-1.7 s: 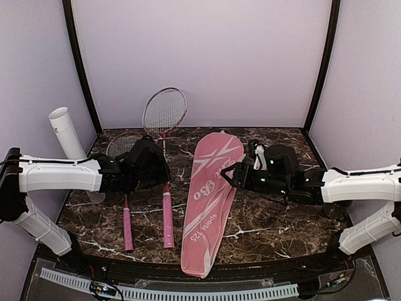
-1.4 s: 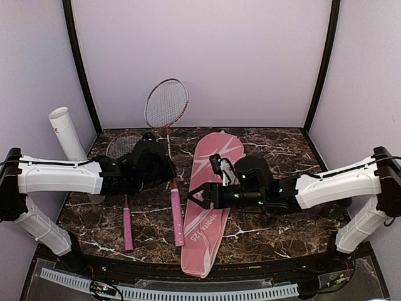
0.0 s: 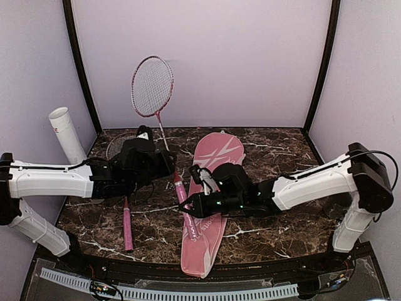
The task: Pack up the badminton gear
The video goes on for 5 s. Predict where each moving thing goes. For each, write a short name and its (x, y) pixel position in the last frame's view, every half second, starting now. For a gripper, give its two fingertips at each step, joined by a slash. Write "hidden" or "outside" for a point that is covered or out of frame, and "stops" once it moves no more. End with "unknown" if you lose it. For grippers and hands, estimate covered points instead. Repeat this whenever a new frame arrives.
pink-handled badminton racket: (164, 137) (241, 127) (269, 132) (269, 138) (260, 156) (252, 168) (254, 176) (252, 188) (241, 204) (237, 194) (239, 176)
pink racket bag: (211, 193) (211, 193) (211, 193) (211, 193) (203, 181) (199, 170) (195, 166) (192, 163) (192, 164) (200, 171) (218, 180)
robot's left gripper: (164, 160)/(175, 156) (190, 179)/(205, 181) (219, 201)/(230, 205) (218, 204)/(222, 206) (205, 182)/(205, 182) (192, 160)/(192, 160) (187, 156)/(187, 155) (185, 153)/(186, 153) (185, 152)/(185, 152) (201, 165)/(202, 165) (227, 174)/(228, 174)
robot's right gripper: (181, 206)/(184, 205) (234, 186)/(238, 187) (258, 189)/(262, 190) (260, 195)/(264, 196) (262, 210)/(265, 212) (269, 230)/(271, 232) (283, 236)/(285, 239) (289, 245)/(291, 248) (291, 259)/(292, 261) (268, 238)/(269, 241) (253, 220)/(255, 224)

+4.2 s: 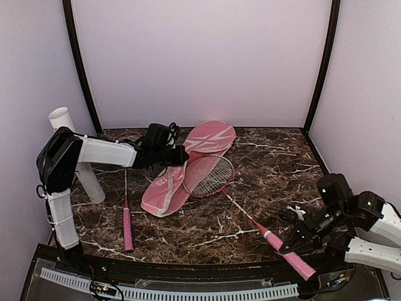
pink-handled badminton racket: (236, 204) (238, 185) (240, 168) (232, 158) (228, 158) (226, 163) (225, 163) (224, 163) (224, 163) (225, 163) hidden
pink racket bag: (190, 166) (209, 175) (226, 183) (227, 165) (223, 165) (221, 171) (220, 170) (219, 171) (220, 170) (221, 169) (224, 168)
robot's left gripper: (188, 157)/(188, 157) (219, 174)/(219, 174) (231, 175)/(231, 175) (230, 167)/(230, 167) (228, 170)/(229, 170) (226, 189)/(233, 190) (220, 209)/(232, 212) (220, 213)/(230, 215) (220, 221)/(221, 221) (224, 220)/(224, 220) (231, 212)/(231, 212)
robot's right gripper: (281, 252)/(282, 255) (259, 227)/(260, 231) (248, 213)/(250, 216) (236, 209)/(239, 211) (234, 214)/(237, 215) (230, 215)/(233, 216) (228, 214)/(231, 215) (226, 214)/(229, 215) (226, 213)/(230, 214) (225, 211)/(228, 212) (224, 210)/(227, 212)

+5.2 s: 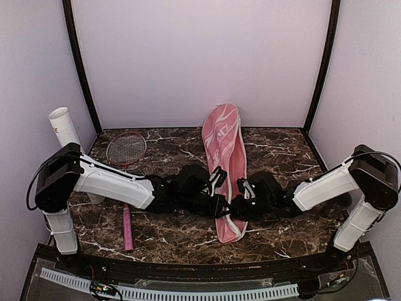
pink-handled badminton racket: (126, 178) (126, 178) (126, 178) (126, 178) (133, 179) (144, 181) (170, 172) (190, 160) (196, 156) (195, 154) (191, 149)
pink racket bag: (226, 167) (221, 176) (219, 179) stops
robot's left gripper: (232, 211)/(232, 211) (224, 212)/(225, 212) (203, 207)/(218, 210) (133, 201)/(146, 200) (121, 206)/(129, 204) (130, 208)/(133, 207) (165, 201)/(169, 201) (189, 191)/(192, 190) (194, 188)/(197, 187) stops
robot's right gripper: (223, 210)/(227, 212) (226, 191)/(236, 195) (243, 188)/(255, 193) (242, 190)/(255, 195) (241, 193)/(254, 198) (240, 192)/(254, 198) (234, 188)/(247, 193) (214, 207)/(227, 207) (188, 213)/(201, 210) (181, 214)/(191, 213) (188, 213)/(193, 214)

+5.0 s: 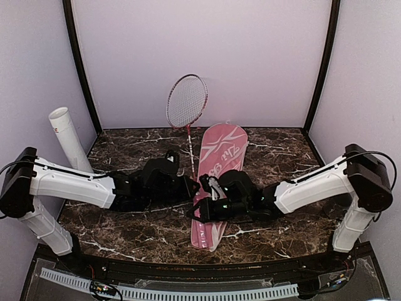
pink-handled badminton racket: (191, 149) (228, 145) (271, 142) (281, 146) (280, 151) (273, 166) (264, 183) (264, 181) (265, 191) stops
pink racket bag: (218, 179) (218, 179) (218, 179) (218, 179) (217, 179) (211, 177) (204, 173) (200, 170) (197, 169) stops
robot's left gripper: (195, 187)/(198, 186) (194, 190)/(208, 188) (217, 203)/(231, 207) (216, 206)/(233, 215) (214, 205)/(230, 216) (213, 207)/(214, 208) (190, 188)/(191, 188) (183, 183)/(183, 183) (175, 176)/(176, 176) (169, 175)/(170, 175) (167, 173)/(168, 173)
robot's right gripper: (188, 213)/(193, 214) (215, 204)/(219, 206) (253, 194)/(256, 197) (261, 195)/(264, 198) (261, 198)/(265, 200) (262, 204)/(265, 207) (261, 233)/(262, 236) (266, 235)/(266, 239) (269, 241)/(270, 245) (271, 243)/(273, 246) (271, 239)/(273, 243)

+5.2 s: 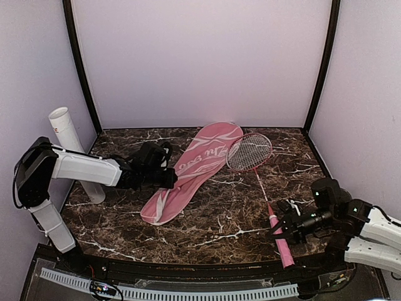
pink-handled badminton racket: (263, 188) (261, 185) (260, 183) (259, 181) (256, 182) (254, 179) (253, 175) (259, 179) (263, 194) (261, 210) (250, 207)
pink racket bag: (194, 170) (194, 171) (194, 171) (194, 171) (191, 173) (189, 175) (189, 176) (189, 177) (191, 177) (194, 176) (196, 178)
robot's left gripper: (173, 177)/(176, 178) (187, 172)/(200, 179) (192, 177)/(198, 182) (194, 178)/(195, 178) (190, 177)/(191, 178) (188, 178)/(188, 179) (189, 180)/(189, 180) (190, 179)/(190, 179) (192, 174)/(192, 174) (194, 172)/(195, 172) (198, 174)/(198, 174)
robot's right gripper: (267, 236)/(269, 240) (260, 238)/(263, 240) (258, 236)/(261, 238) (256, 234)/(259, 236) (252, 228)/(258, 232) (250, 206)/(264, 213) (249, 185)/(261, 187) (251, 175)/(252, 175) (266, 202)/(267, 202) (264, 219)/(265, 219) (252, 214)/(253, 214)

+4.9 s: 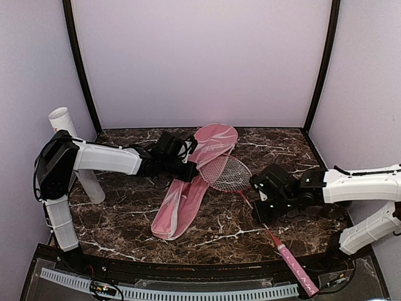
pink-handled badminton racket: (252, 208) (236, 203) (230, 195) (224, 187) (224, 187) (224, 187) (224, 187) (224, 187) (222, 187) (219, 186) (214, 182)
pink racket bag: (195, 177) (204, 184) stops
robot's left gripper: (197, 173)/(197, 174) (212, 183)/(213, 183) (216, 191)/(217, 191) (215, 188)/(216, 189) (210, 189)/(211, 190) (203, 186)/(215, 190) (193, 200)/(208, 207) (191, 230)/(205, 238) (190, 233)/(198, 238) (199, 236)/(199, 236) (205, 237)/(205, 237)
robot's right gripper: (253, 215)/(254, 214) (238, 209)/(239, 209) (229, 199)/(230, 199) (221, 189)/(223, 189) (218, 183)/(229, 185) (226, 192)/(242, 193) (238, 221)/(250, 223) (236, 248)/(245, 250) (225, 253)/(233, 255) (223, 252)/(227, 253) (212, 239)/(215, 241)

